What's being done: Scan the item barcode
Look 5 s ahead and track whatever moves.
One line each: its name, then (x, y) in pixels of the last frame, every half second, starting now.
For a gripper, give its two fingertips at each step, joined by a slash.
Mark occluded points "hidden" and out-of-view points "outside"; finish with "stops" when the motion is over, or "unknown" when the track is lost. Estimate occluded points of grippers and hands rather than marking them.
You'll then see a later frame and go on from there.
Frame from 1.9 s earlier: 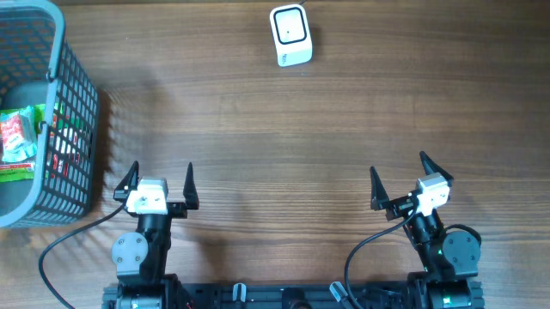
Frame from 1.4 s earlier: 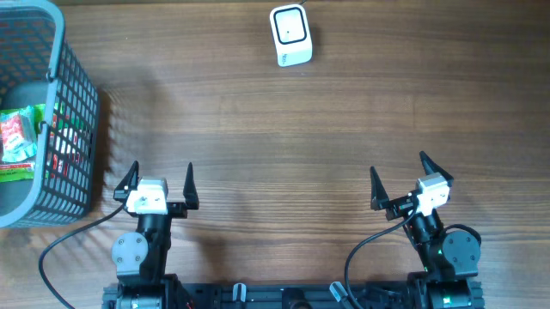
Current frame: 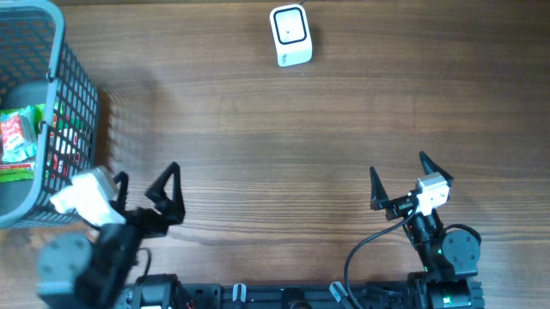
small jar with green lid: (69, 137) hidden (69, 137) (69, 137) (68, 137) (67, 137) (65, 137) hidden (123, 99) (232, 137) (320, 168)
robot's left gripper: (128, 171)/(173, 164) (67, 55)/(120, 37) outside/(12, 94) (11, 129)/(52, 117) (43, 131)/(73, 122) (65, 136)/(90, 130) (55, 134)/(77, 128) outside (100, 73)/(135, 72) (270, 127)/(294, 126) (313, 155)/(336, 158)

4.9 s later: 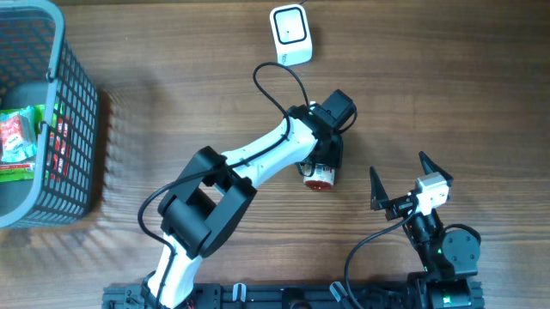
robot's left gripper: (313, 157)/(335, 159) (306, 155)/(344, 158) (283, 95)/(325, 99) outside/(30, 15) outside outside/(38, 122) outside/(44, 124) (1, 141)/(46, 129) (8, 146)/(51, 135) (13, 149)/(56, 137) (20, 146)/(61, 134)

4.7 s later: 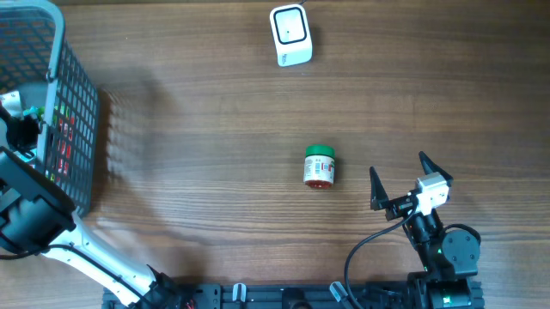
green snack bag: (28, 144) (28, 144) (28, 144) (20, 142) (6, 113) (1, 80) (140, 95) (213, 142) (247, 159) stops
light teal packet: (25, 136) (25, 136) (25, 136) (16, 132) hidden hidden (163, 86) (211, 124) (256, 144) stops
robot's left gripper: (16, 149)/(58, 136) (22, 146)/(63, 133) (29, 147)/(62, 137) (41, 143)/(44, 142) outside outside (122, 89)/(130, 88) (201, 129)/(207, 129) (251, 153)/(264, 155) (243, 157)/(281, 162) (247, 159)/(275, 163)

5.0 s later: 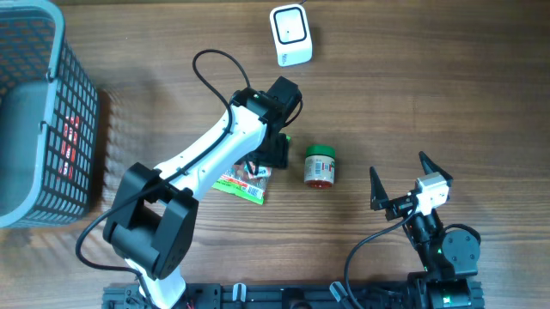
red stick sachet: (70, 148) (70, 148) (70, 148) (67, 148) hidden (143, 119) (182, 135) (222, 150) (218, 149) (212, 149) (211, 149)
robot's left gripper: (247, 159)/(275, 163) (74, 55)/(129, 33) outside (55, 166)/(79, 146) (42, 140)/(42, 140) (46, 100)/(46, 100) (197, 153)/(197, 153) (220, 149)/(220, 149) (229, 151)/(236, 150) (194, 134)/(207, 131) (130, 139)/(169, 125)

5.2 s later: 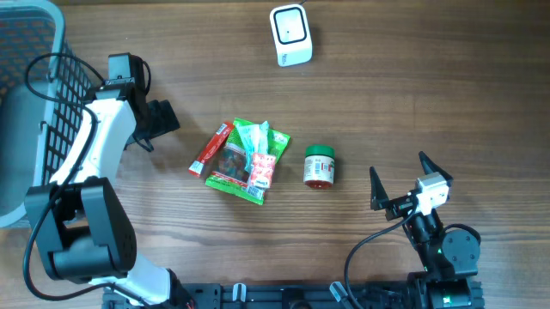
robot's right gripper: (372, 168)/(417, 153) (372, 168)/(417, 153) (376, 165)/(422, 153) (395, 161)/(443, 156) (377, 138)/(420, 138) (351, 145)/(376, 151) (337, 148)/(362, 151) (315, 135)/(352, 136) (303, 145)/(342, 144) (302, 154)/(338, 153) (306, 157)/(336, 156)

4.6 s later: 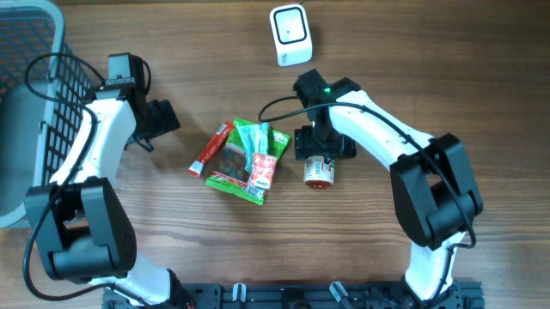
small jar with green lid: (320, 167) (320, 165) (320, 163) (320, 131) (329, 132) (330, 140) (332, 143) stops
robot's right gripper: (304, 157)/(338, 156) (305, 155)/(335, 154) (307, 152)/(333, 150) (308, 112)/(336, 109) (316, 112)/(342, 109) (314, 115)/(348, 110) (342, 95)/(389, 99) (329, 114)/(371, 120) (322, 128)/(359, 134) (318, 136)/(347, 139) (321, 146)/(350, 139)

